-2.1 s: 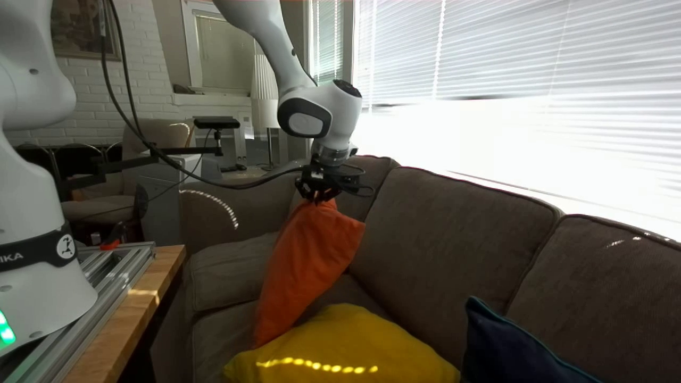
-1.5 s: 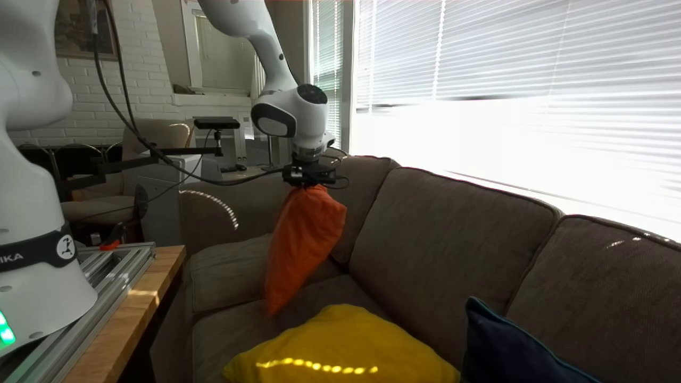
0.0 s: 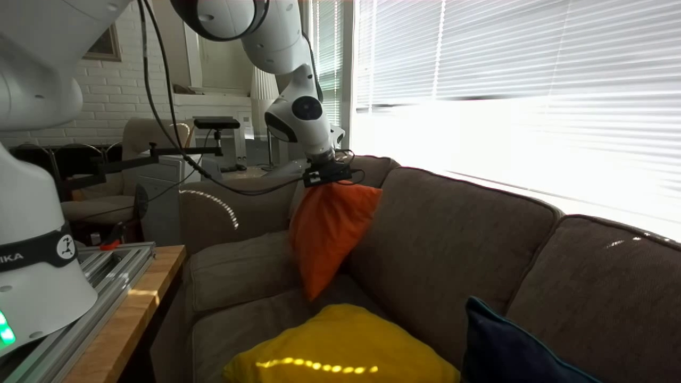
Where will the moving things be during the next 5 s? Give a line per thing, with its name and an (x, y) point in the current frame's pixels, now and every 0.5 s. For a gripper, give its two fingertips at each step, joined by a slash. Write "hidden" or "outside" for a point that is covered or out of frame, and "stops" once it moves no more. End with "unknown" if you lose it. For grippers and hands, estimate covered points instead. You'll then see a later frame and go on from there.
orange pillow: (330, 230) (332, 230) (336, 236) (338, 236) (339, 231) (340, 226) (340, 227) (339, 230) (323, 240) (273, 290) (276, 289)
gripper: (331, 183)/(328, 183) (331, 183)/(329, 183) (332, 188)/(330, 189) (337, 189)/(335, 190) (326, 175)/(324, 176) (336, 179)/(334, 180) (346, 182)/(344, 183) (348, 182)/(340, 186) (359, 178)/(341, 187) (364, 178)/(343, 189) (367, 179)/(345, 189)

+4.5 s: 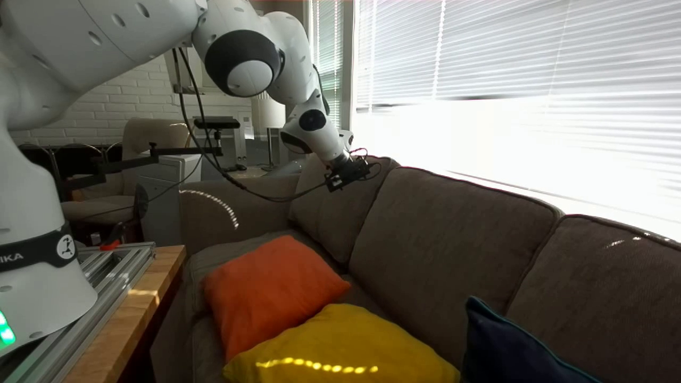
orange pillow: (272, 290) (275, 289) (276, 289) (276, 289) (276, 289) (276, 289) (276, 289) (276, 290) (276, 291) (277, 288) (283, 279)
gripper: (364, 178)/(343, 189) (367, 179)/(346, 189) (368, 180)/(347, 191) (359, 201)/(337, 209) (344, 228)/(320, 230) (340, 229)/(320, 232) (338, 246)/(322, 251) (333, 263)/(318, 268) (321, 275)/(308, 276) (326, 278)/(320, 281) (334, 273)/(333, 273)

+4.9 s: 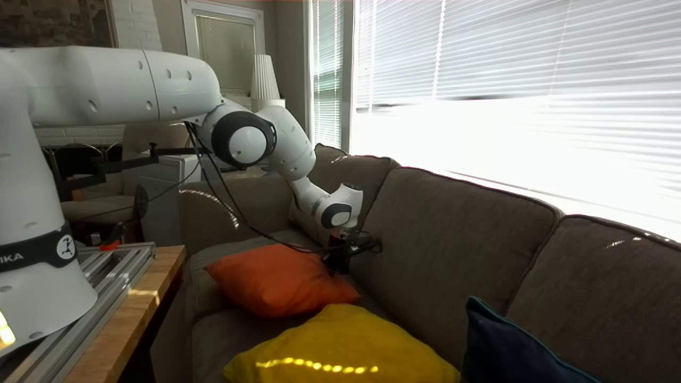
orange pillow: (281, 280) (294, 271) (306, 260) (322, 246) (332, 236) (343, 232) (350, 233) (350, 240) (349, 239) (348, 239) (346, 246)
gripper: (333, 274)/(332, 275) (346, 248)/(345, 249) (350, 214)/(349, 214) (358, 195)/(357, 196) (361, 179)/(360, 180) (372, 164)/(372, 165) (369, 186)/(368, 186) (368, 200)/(368, 200) (375, 194)/(365, 198) (377, 173)/(359, 182) (369, 168)/(350, 178)

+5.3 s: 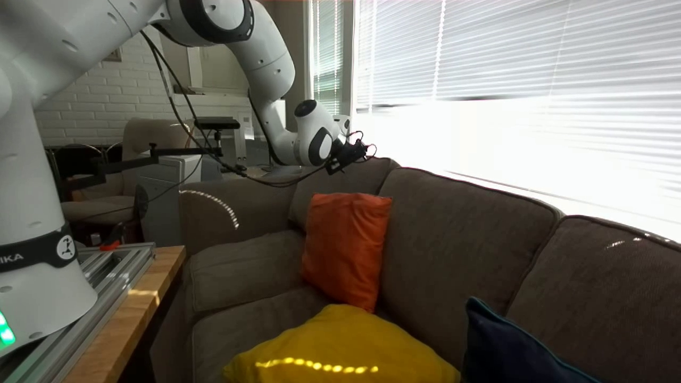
gripper: (363, 158)/(344, 169) (362, 140)/(341, 151) (374, 146)/(350, 158) (386, 156)/(357, 171) (388, 170)/(356, 185) (387, 172)/(355, 186) (372, 212)/(338, 219) (334, 252)/(305, 248) (335, 257)/(304, 257) (334, 273)/(307, 274) (334, 291)/(310, 288)

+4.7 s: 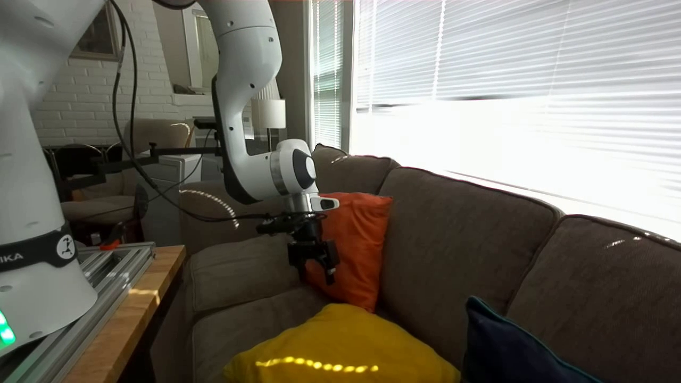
yellow pillow: (340, 359) (340, 359) (340, 359) (340, 359) (340, 359) (340, 359) (340, 359) (344, 356) (350, 346) (355, 331) (360, 316)
gripper: (330, 283)/(306, 281) (341, 293)/(317, 291) (345, 311)/(322, 308) (333, 344)/(310, 334) (333, 364)/(311, 347) (336, 369)/(320, 357) (329, 366)/(325, 363) (344, 342)/(344, 342) (370, 289)/(369, 289) (371, 265)/(371, 265) (368, 236)/(368, 236)

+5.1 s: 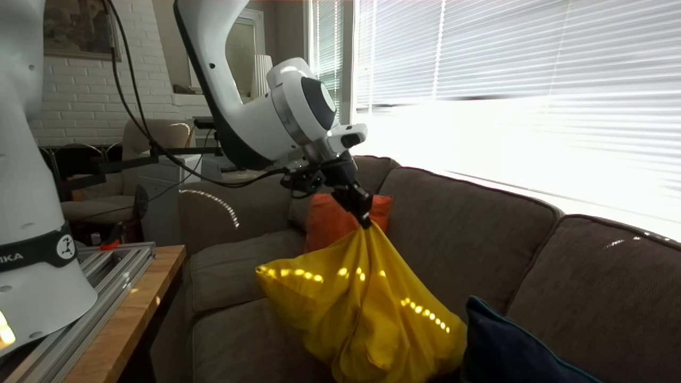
yellow pillow: (362, 312) (360, 275) (384, 211) (419, 194) (389, 196) (423, 191) (376, 185) (379, 190) (382, 205) (378, 206) (370, 194)
gripper: (367, 226)/(366, 226) (362, 191)/(362, 191) (387, 124)/(387, 124) (401, 107)/(401, 107) (401, 111)/(401, 111) (394, 103)/(394, 103) (375, 109)/(374, 110) (377, 117)/(377, 117) (380, 135)/(380, 135) (381, 135)/(380, 135) (371, 129)/(371, 129)

